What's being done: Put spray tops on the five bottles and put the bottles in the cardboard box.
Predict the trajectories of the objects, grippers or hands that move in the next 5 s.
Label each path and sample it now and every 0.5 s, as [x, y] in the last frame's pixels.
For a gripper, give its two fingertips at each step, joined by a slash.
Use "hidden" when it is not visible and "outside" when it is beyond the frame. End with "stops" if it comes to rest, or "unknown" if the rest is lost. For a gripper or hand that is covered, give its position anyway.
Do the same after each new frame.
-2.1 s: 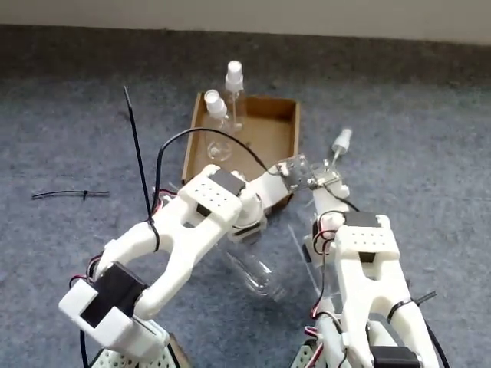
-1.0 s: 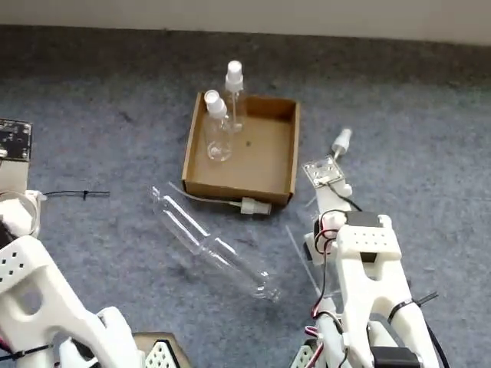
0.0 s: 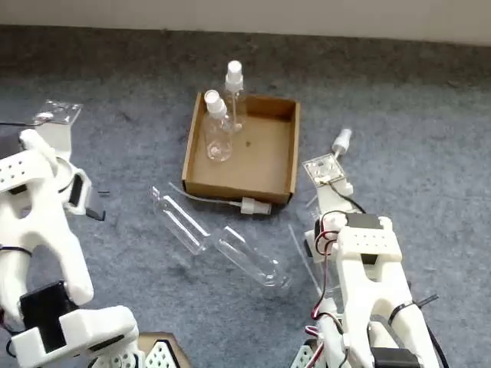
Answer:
clear plastic bottle: [331, 262] hidden hidden hidden [354, 247] stops
left gripper: [64, 205]/[104, 216] [81, 198]/[121, 205] [91, 189]/[131, 197] [114, 193]/[148, 208] [140, 198]/[167, 221] [167, 203]/[190, 230] [200, 202]/[218, 231] [228, 195]/[240, 226] [239, 194]/[248, 227] [250, 193]/[255, 228] [256, 192]/[260, 227]
right gripper: [314, 256]/[347, 251] [344, 250]/[376, 250] [360, 249]/[392, 250] [351, 248]/[383, 248] [341, 247]/[374, 246] [337, 247]/[370, 245] stops

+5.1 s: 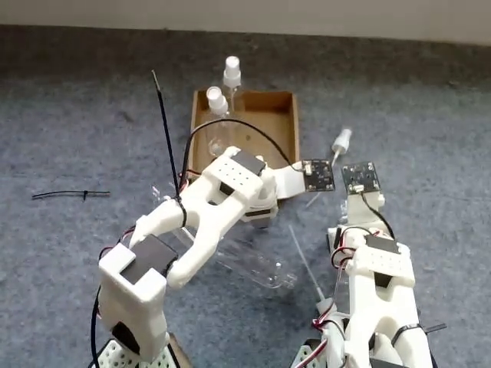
white spray top with tube: hidden hidden hidden [227, 205] hidden hidden hidden hidden hidden hidden [142, 109]
left gripper: [257, 192]/[261, 227] [256, 193]/[259, 228] [254, 208]/[255, 223] [248, 185]/[253, 207] [250, 188]/[253, 217] [253, 195]/[253, 229] [254, 197]/[254, 233] [255, 205]/[255, 225] [261, 195]/[263, 210] [259, 159]/[263, 174] [188, 98]/[204, 109]
right gripper: [337, 247]/[370, 245] [337, 247]/[370, 245] [337, 247]/[370, 245] [337, 247]/[370, 245] [337, 247]/[370, 245] [337, 247]/[370, 245] [337, 247]/[370, 245] [337, 247]/[370, 245] [337, 246]/[370, 244] [337, 247]/[370, 244] [316, 215]/[350, 209]

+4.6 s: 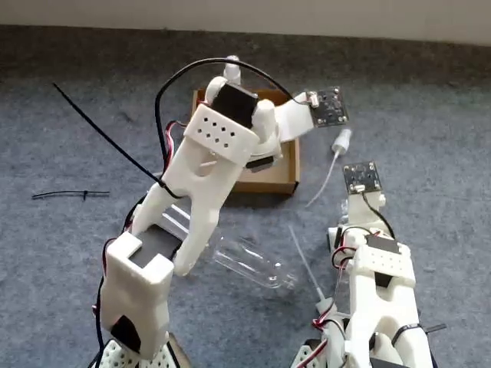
white spray top with tube: hidden [142, 109] [128, 106] [194, 74] [242, 61] [260, 71] [262, 100] [280, 121] [292, 126] [301, 127] [300, 130]
clear plastic bottle: [354, 247] hidden [282, 135] [269, 166] [262, 183] [262, 186] [262, 186] [280, 170] [291, 167] [297, 167] [297, 165]
left gripper: [259, 151]/[263, 166] [171, 85]/[190, 95] [115, 55]/[144, 58] [174, 17]/[210, 18] [226, 4]/[262, 6] [251, 17]/[282, 21] [256, 52]/[285, 59] [277, 75]/[303, 81] [288, 97]/[313, 103] [295, 111]/[321, 119] [293, 101]/[321, 108]
right gripper: [337, 247]/[370, 245] [311, 207]/[345, 200] [269, 149]/[306, 143] [247, 167]/[285, 154] [241, 184]/[278, 168] [240, 186]/[277, 169] [239, 187]/[276, 169] [253, 166]/[299, 153] [265, 161]/[311, 147] [274, 159]/[320, 145] [273, 158]/[318, 146]

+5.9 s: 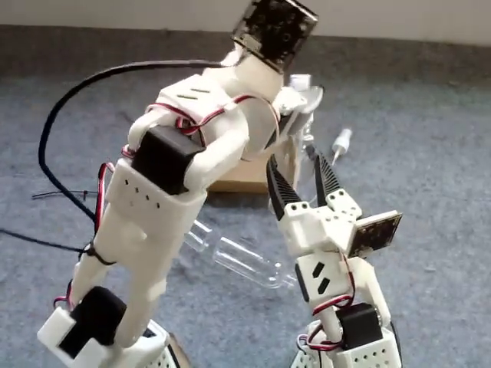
white spray top with tube: [297, 134] [302, 132] [298, 134] [300, 134] [316, 128] [324, 118] [333, 109] [384, 102] [428, 135] [438, 145] [443, 142]
clear plastic bottle: [295, 162] [296, 164] [293, 166] [297, 168] [315, 165] [323, 154] [330, 143] [376, 133] [414, 163] [424, 170] [426, 174]
left gripper: [288, 83]/[321, 89] [264, 65]/[295, 81] [262, 70]/[282, 72] [263, 62]/[289, 69] [217, 47]/[258, 63] [199, 104]/[230, 117] [181, 161]/[203, 171] [165, 201]/[180, 209] [167, 211]/[180, 218] stops
right gripper: [272, 156]/[316, 149] [274, 154]/[318, 150] [271, 157]/[314, 152] [275, 157]/[319, 151] [292, 152]/[336, 145] [301, 146]/[343, 139] [309, 140]/[350, 133] [355, 129]/[394, 127] [402, 144]/[437, 154] [414, 151]/[448, 164] [418, 154]/[455, 167]

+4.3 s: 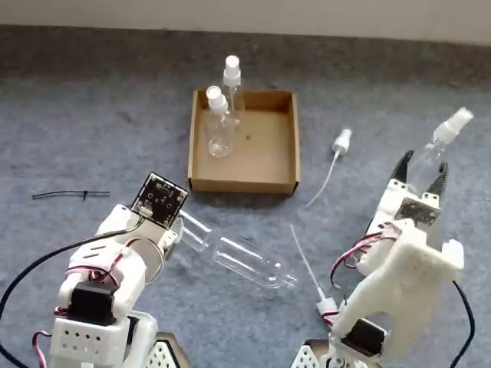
white spray top with tube: [436, 146] [441, 143] [447, 140] [447, 136] [448, 131] hidden hidden hidden hidden [439, 129] [430, 135]
clear plastic bottle: [423, 169] [425, 172] [427, 176] hidden hidden hidden [423, 199] [423, 192] stops
right gripper: [412, 150]/[446, 163] [417, 153]/[452, 166] [421, 156]/[459, 169] [420, 152]/[457, 164] [419, 148]/[455, 159] [423, 139]/[457, 151] [428, 128]/[458, 141] [418, 124]/[450, 136] [421, 132]/[452, 144] [422, 138]/[450, 149] [419, 148]/[450, 155]

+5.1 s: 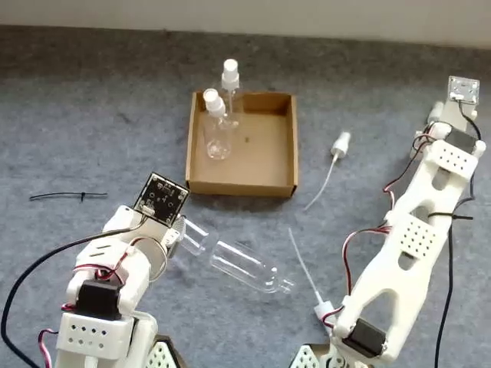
white spray top with tube: [430, 136] hidden hidden [439, 137] [440, 137] hidden hidden [440, 137] [439, 137] [433, 132] [429, 129]
clear plastic bottle: [423, 192] [424, 192] [428, 192] [432, 192] [437, 195] [434, 195] stops
right gripper: [418, 149]/[450, 156] [412, 157]/[445, 164] [409, 148]/[441, 160] [420, 152]/[449, 165] [434, 138]/[458, 156] [436, 123]/[460, 141] [430, 122]/[456, 138] [418, 142]/[448, 155] [424, 146]/[453, 159] [437, 131]/[462, 147] [434, 121]/[459, 139]

